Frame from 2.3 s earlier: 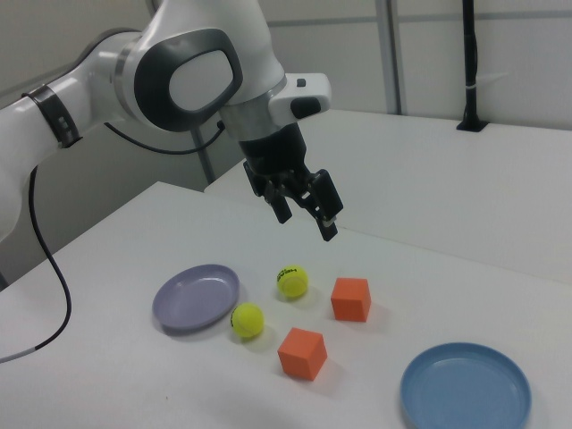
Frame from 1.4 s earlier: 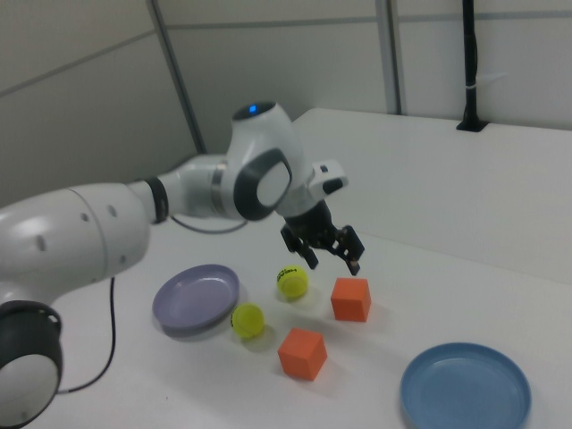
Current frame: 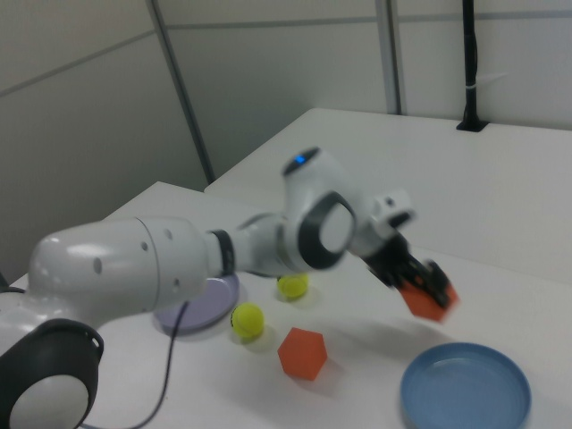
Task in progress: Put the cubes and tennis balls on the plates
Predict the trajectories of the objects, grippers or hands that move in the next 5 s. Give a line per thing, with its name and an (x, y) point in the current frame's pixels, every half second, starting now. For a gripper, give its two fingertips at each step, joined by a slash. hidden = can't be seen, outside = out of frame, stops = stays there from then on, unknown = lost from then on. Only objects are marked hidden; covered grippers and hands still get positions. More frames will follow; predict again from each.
orange cube: (429, 296) (447, 326) (465, 357) stops
orange cube: (302, 354) (302, 354) (302, 354) (302, 354) (337, 353) (372, 352) (399, 360) (420, 375) (442, 389) stops
gripper: (447, 304)/(421, 300) (487, 348)/(446, 339) (360, 292)/(322, 288) (310, 322)/(273, 320) (321, 354)/(284, 356) (351, 341)/(326, 341) (447, 380)/(417, 374) (428, 332)/(387, 324) (314, 267)/(280, 266) (311, 270)/(278, 273) (307, 275)/(284, 279)

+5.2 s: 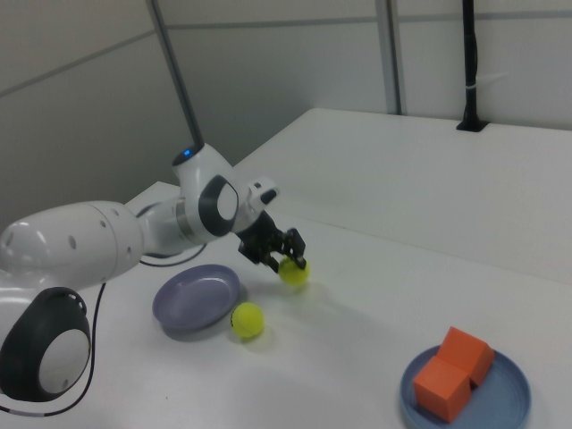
yellow tennis ball: (294, 271) (232, 269) (217, 285) (214, 290) (211, 291) (209, 292) (209, 292) (210, 291) (212, 290) (214, 288) (217, 287)
yellow tennis ball: (248, 320) (248, 320) (248, 320) (252, 317) (258, 313) (263, 309) (264, 310) (247, 309) (219, 307) (191, 305) (181, 304)
gripper: (303, 266)/(281, 270) (237, 260)/(214, 263) (225, 263)/(195, 265) (268, 292)/(233, 299) (271, 316)/(236, 324) (280, 302)/(247, 311) (280, 304)/(256, 311) (258, 275)/(234, 282) (189, 270)/(166, 277) (186, 270)/(154, 278) (206, 216)/(173, 214)

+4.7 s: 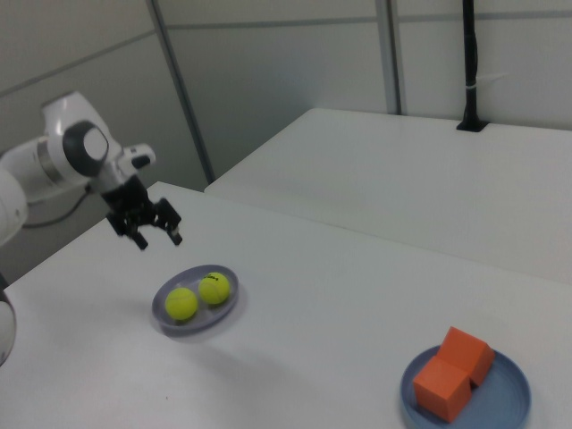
gripper: (180, 245)/(148, 250) (233, 213)/(200, 207) (296, 225)/(260, 212) (325, 256)/(289, 233) (308, 253)/(274, 227) (308, 255)/(273, 230) (301, 252)/(267, 226) (289, 242)/(255, 217) (282, 241)/(245, 220) (276, 238)/(239, 219) (274, 237)/(236, 218)

